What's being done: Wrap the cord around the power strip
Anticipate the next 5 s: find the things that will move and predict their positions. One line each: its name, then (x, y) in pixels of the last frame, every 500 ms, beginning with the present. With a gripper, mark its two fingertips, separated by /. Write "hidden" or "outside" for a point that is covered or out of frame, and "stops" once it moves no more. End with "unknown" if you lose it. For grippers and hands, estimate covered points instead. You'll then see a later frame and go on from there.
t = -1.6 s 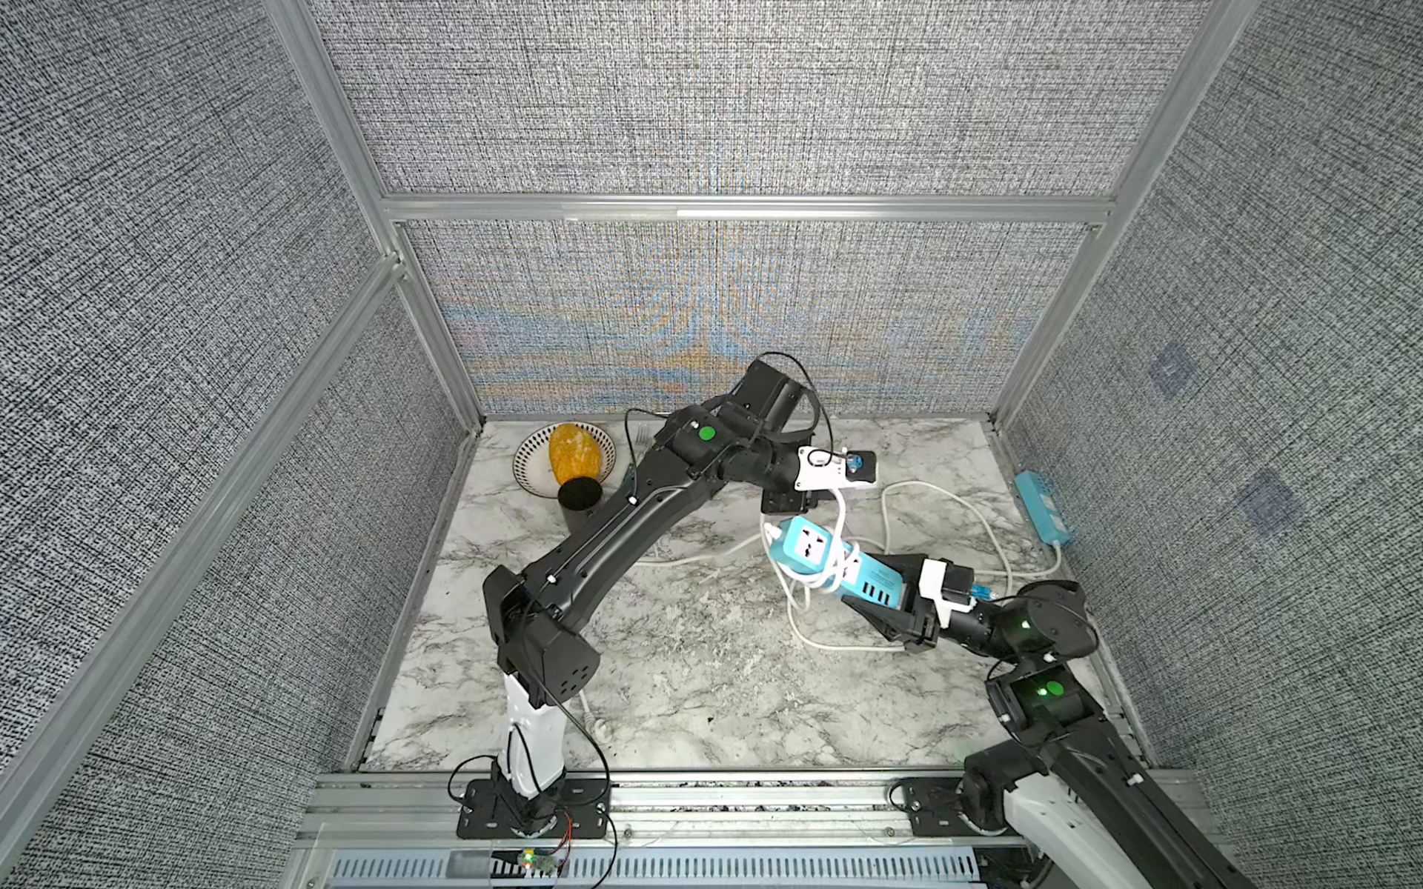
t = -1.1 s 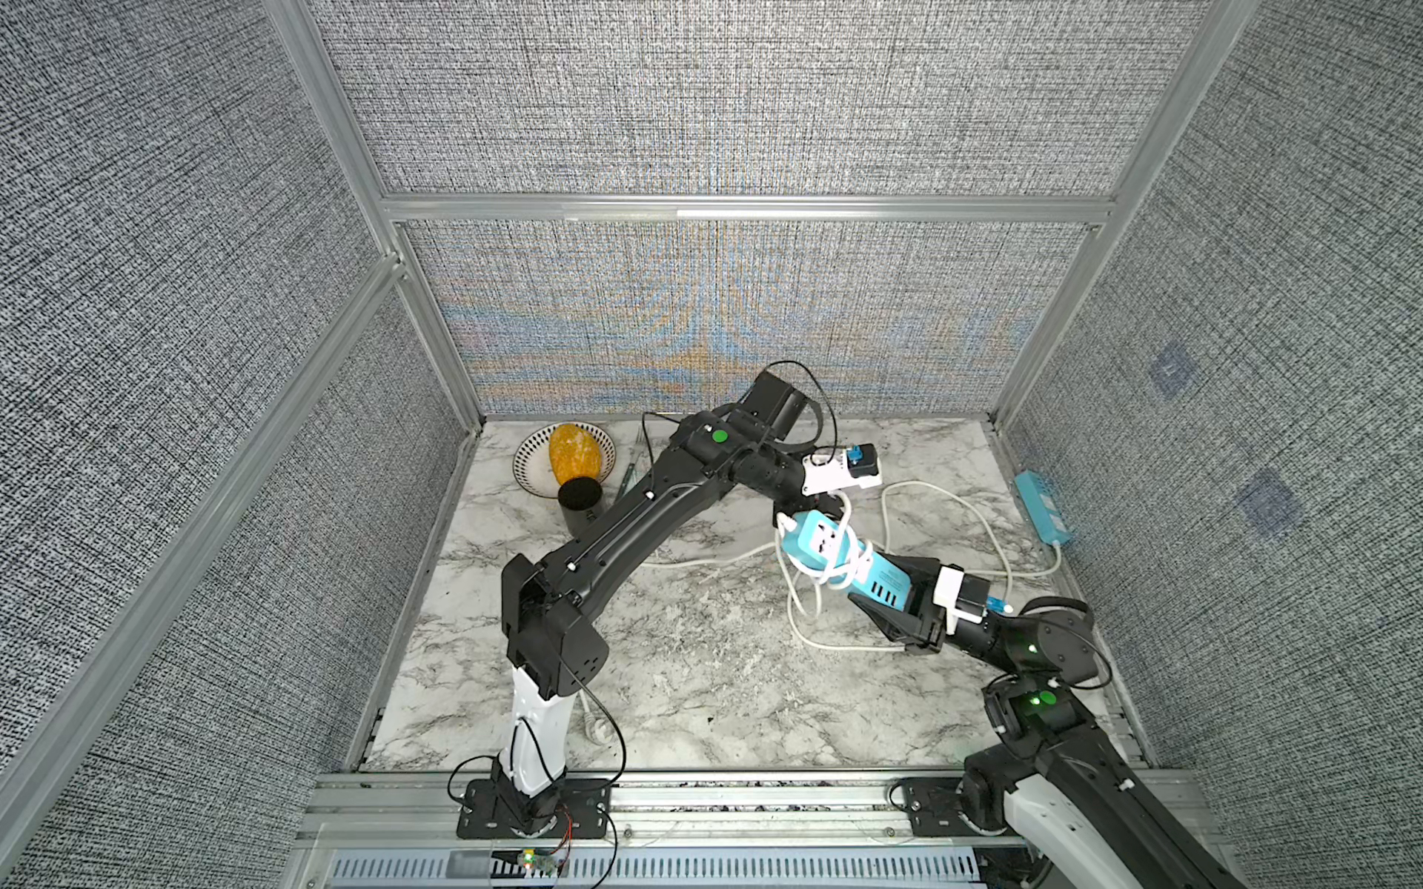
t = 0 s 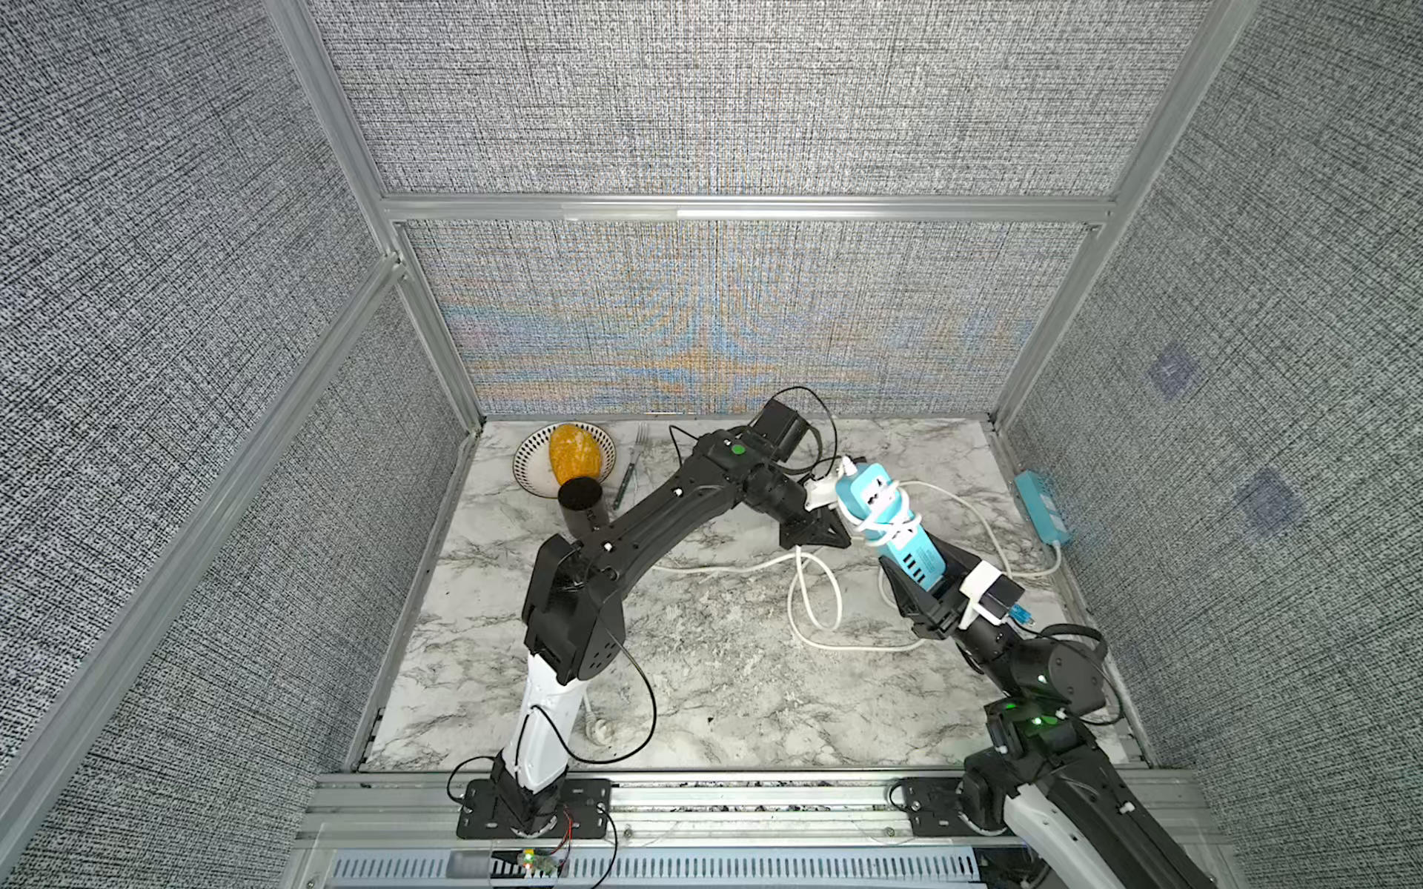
blue power strip: (892, 525) (896, 517) (900, 509) (903, 509) (905, 498) (954, 460) (1007, 424) (1003, 423) (999, 422) (993, 430) (986, 440)
white power cord: (787, 558) (788, 555) (789, 551) (783, 549) (783, 538) (805, 538) (823, 536) (819, 531) (815, 526) (801, 513) (784, 499)
robot's left gripper: (846, 542)/(846, 545) (843, 547)/(844, 557) (836, 502)/(849, 549) (804, 495)/(823, 541) (803, 520)/(813, 541) (804, 565)/(806, 569) (774, 597)/(775, 600) (738, 593)/(741, 599) (747, 585)/(748, 588) (705, 594)/(706, 596) (678, 563)/(679, 566)
robot's right gripper: (885, 554)/(912, 528) (889, 539)/(919, 515) (892, 539)/(923, 514) (894, 537)/(924, 513) (895, 528)/(926, 502) (935, 484)/(973, 471) (981, 449)/(1024, 442) (985, 439)/(1027, 434) (979, 442)/(1020, 436) (1004, 437)/(1047, 434) (1007, 449)/(1048, 446)

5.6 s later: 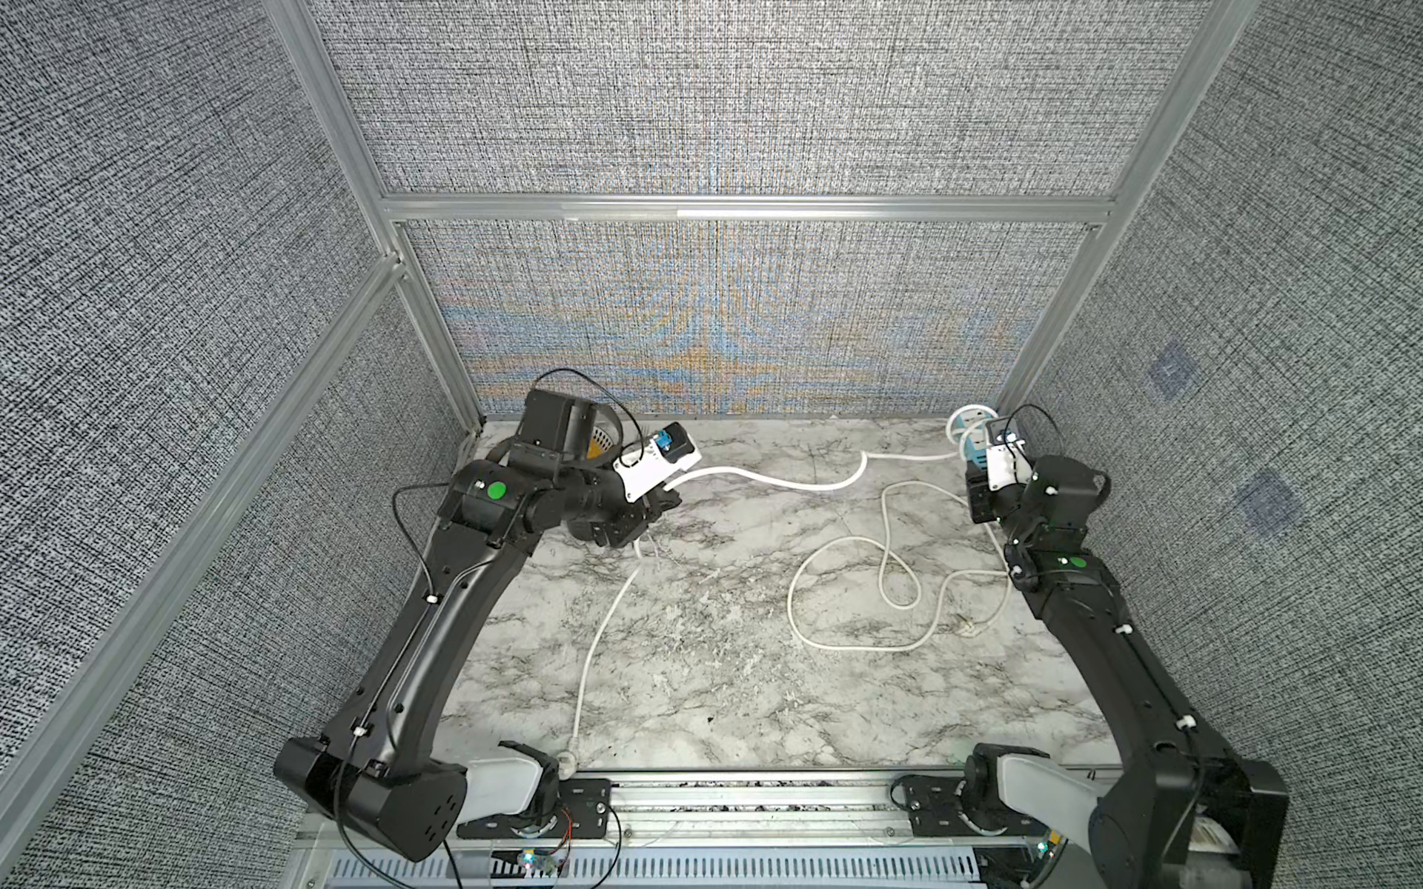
blue power strip: (978, 451) (947, 462) (914, 476) (860, 487) (831, 510) (804, 532) (778, 551) (760, 564) (756, 573) (767, 572) (769, 582)
white power cord: (765, 482) (758, 460) (747, 444) (751, 427) (761, 420) (766, 421) (764, 436) (770, 449) (765, 465) (761, 469) (753, 473)
robot's left gripper: (675, 497)/(677, 501) (694, 442)/(696, 446) (704, 413)/(706, 417) (712, 365)/(714, 370) (727, 320)/(729, 325) (750, 287)/(752, 292) (762, 286)/(764, 290) (802, 293)/(804, 298) (808, 324)/(810, 329) (784, 323)/(786, 327) (746, 330)/(749, 334)
robot's right gripper: (972, 463)/(1006, 456) (944, 476)/(974, 466) (912, 487)/(940, 475) (861, 498)/(884, 483) (837, 514)/(858, 496) (804, 558)/(818, 535) (778, 582)/(789, 555) (767, 584)/(777, 555) (762, 598)/(771, 566) (771, 598)/(782, 565) (776, 608)/(784, 572)

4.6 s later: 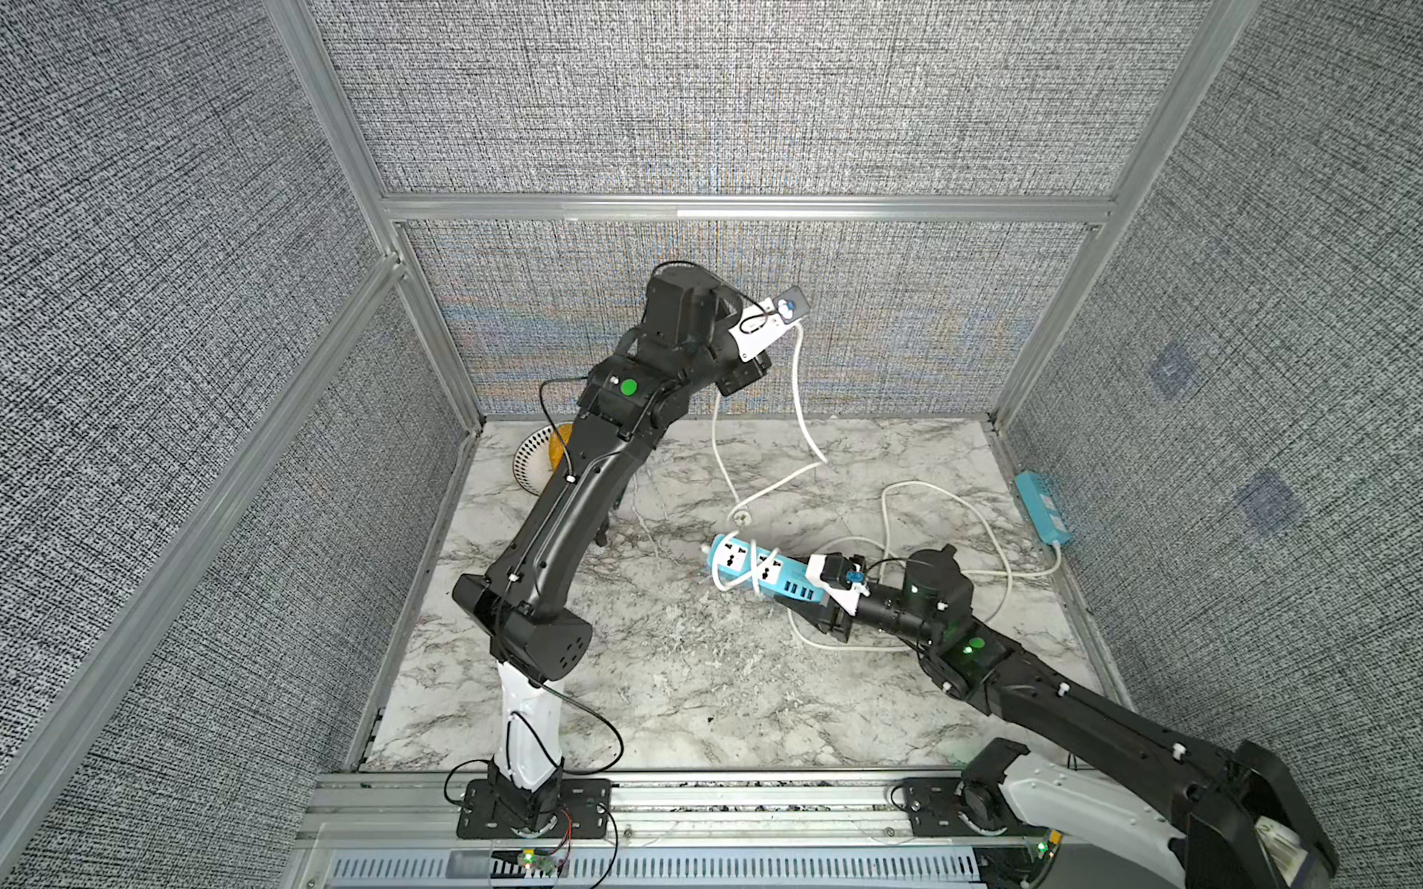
blue power strip: (769, 571) (769, 585) (785, 560) (803, 532) (823, 496) (824, 485) (841, 472) (872, 456) (886, 449) (887, 457) (878, 469)
white power cord: (760, 469) (751, 473) (740, 478) (731, 478) (726, 461) (724, 457) (740, 456) (764, 457) (780, 463) (801, 473) (809, 482)
robot's left gripper: (760, 325)/(762, 329) (753, 336)/(755, 340) (730, 326)/(768, 371) (673, 323)/(723, 358) (694, 439)/(729, 472) (782, 448)/(809, 494) (821, 454)/(825, 460) (845, 482)/(846, 484) (817, 462)/(840, 500) (824, 459)/(851, 501) (766, 449)/(793, 482)
robot's right gripper: (775, 597)/(786, 563) (776, 609)/(784, 574) (783, 584)/(793, 547) (806, 565)/(820, 530) (823, 522)/(841, 491) (824, 512)/(841, 483) (837, 506)/(856, 480) (862, 488)/(886, 466) (884, 475)/(908, 453) (882, 488)/(902, 464) (871, 497)/(895, 473)

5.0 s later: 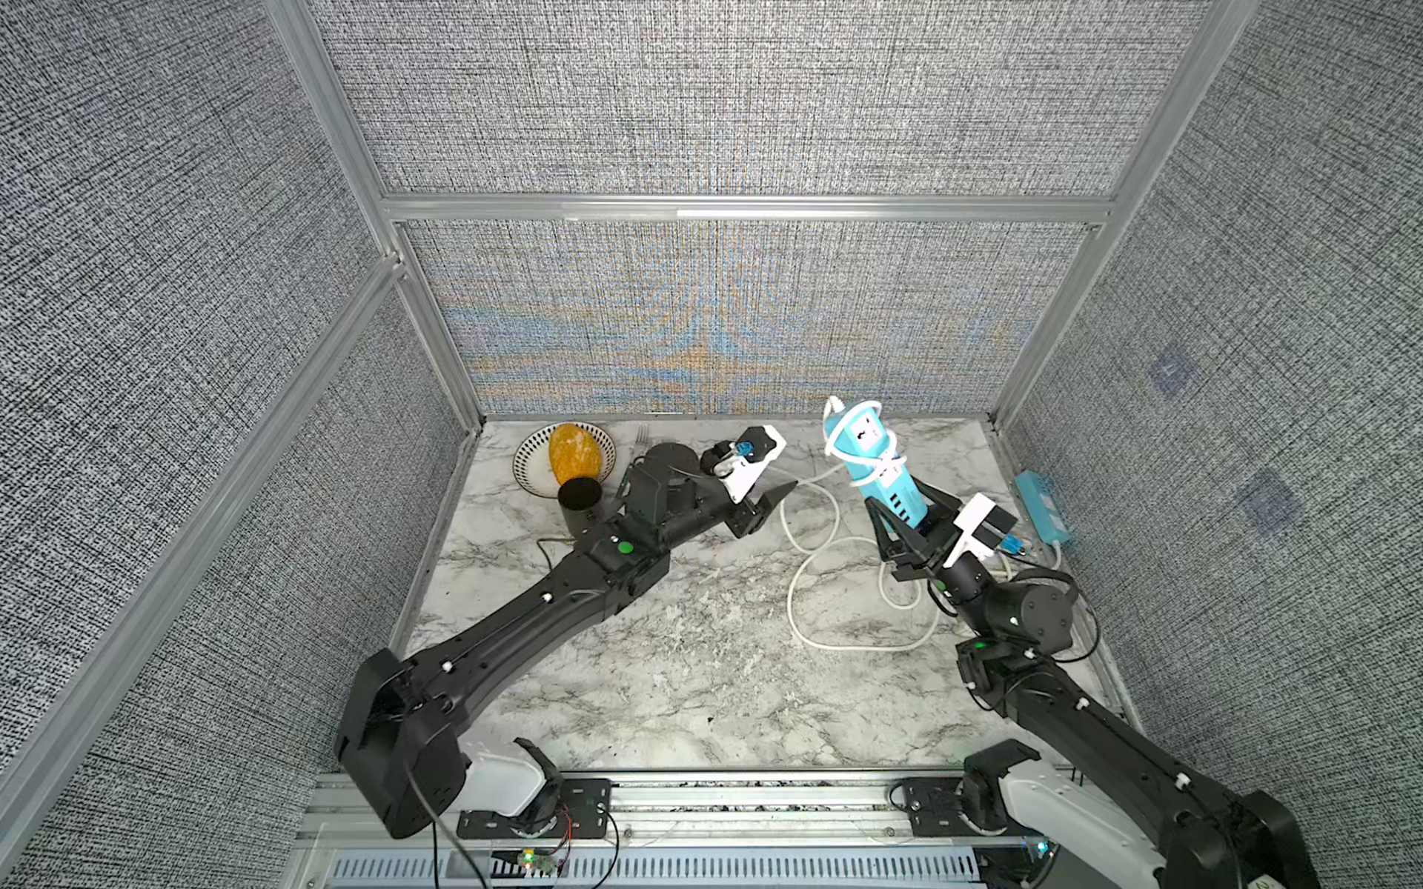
blue power strip: (878, 469) (863, 482) (860, 482) (861, 485) (862, 488) (859, 488) (857, 477) (858, 467) (857, 462) (851, 460) (847, 456)
robot's left gripper: (766, 449)/(793, 482) (787, 405)/(814, 448) (813, 417)/(836, 460) (825, 425)/(838, 449) (844, 430)/(850, 443) (835, 441)/(840, 452) (852, 471)/(854, 476) (855, 482)/(858, 491) (846, 487)/(860, 525) (813, 469)/(844, 534) (772, 492)/(808, 552)
robot's right gripper: (871, 497)/(895, 473) (857, 509)/(882, 484) (854, 509)/(879, 484) (851, 508)/(877, 483) (848, 507)/(874, 484) (841, 513)/(866, 491) (840, 503)/(864, 482) (841, 501)/(866, 481) (844, 494)/(869, 475) (840, 497)/(862, 477) (840, 491)/(859, 469)

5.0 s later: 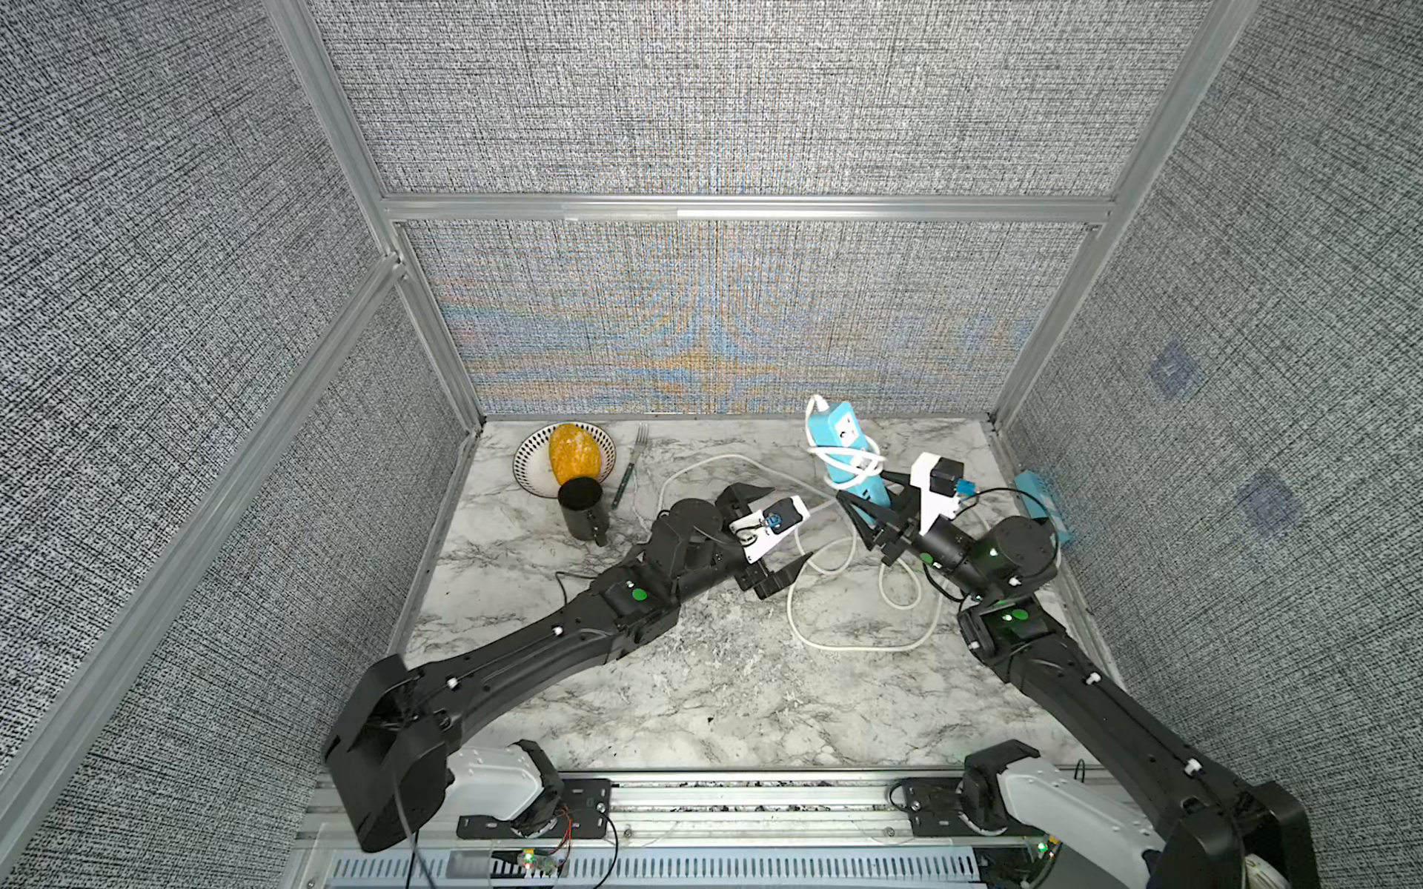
blue power strip: (847, 456) (852, 462) (856, 462) (889, 446) (897, 449) (884, 457) (850, 476) (830, 502) (827, 500) (833, 487) (840, 474)
white power cord: (792, 487) (792, 489) (794, 489) (800, 497) (787, 504) (764, 511) (753, 525) (755, 563) stops
robot's left gripper: (772, 492)/(808, 552) (816, 476)/(846, 525) (843, 490)/(848, 499) (814, 509)/(816, 512) (755, 516)/(757, 519) (744, 504)/(746, 508) (779, 474)/(780, 479) (826, 461)/(826, 464) (733, 477)/(746, 510) (739, 475)/(762, 508) (770, 457)/(776, 464)
robot's right gripper: (840, 491)/(859, 469) (843, 495)/(860, 470) (847, 495)/(864, 469) (879, 469)/(901, 451) (891, 477)/(913, 464) (883, 483)/(905, 471) (845, 506)/(867, 490) (828, 533)/(848, 514) (828, 533)/(847, 513) (826, 522)/(843, 500) (830, 516)/(848, 495)

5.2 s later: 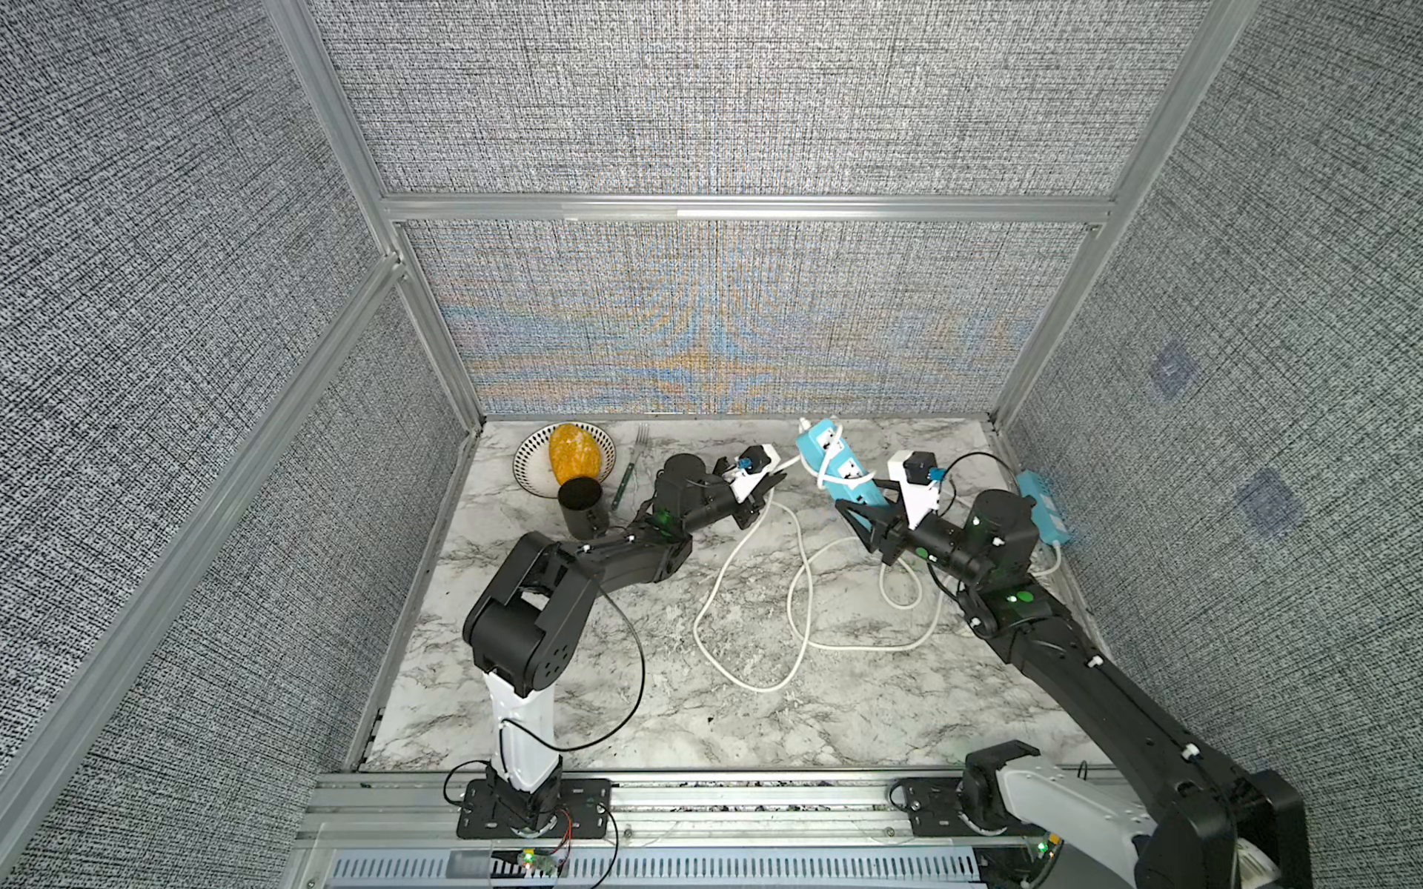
blue power strip: (843, 469) (854, 455) (845, 466) (832, 487) (815, 527) (802, 552) (793, 580) (791, 569) (788, 558) (792, 543) (800, 527)
robot's left gripper: (782, 471)/(784, 475) (813, 512)/(815, 516) (800, 499)/(800, 504) (790, 480)/(789, 485) (783, 479)/(781, 484) (787, 493)/(783, 500) (796, 463)/(792, 480) (711, 368)/(726, 405) (704, 456)/(719, 491) (756, 461)/(771, 493) (782, 479)/(783, 482)
robot's right gripper: (838, 501)/(858, 482) (851, 475)/(874, 462) (837, 495)/(861, 479) (833, 523)/(854, 503) (817, 555)/(831, 531) (806, 584)/(815, 554) (800, 607)/(802, 573) (799, 603)/(800, 571) (797, 586)/(798, 553) (799, 583)/(800, 550) (805, 574)/(807, 540)

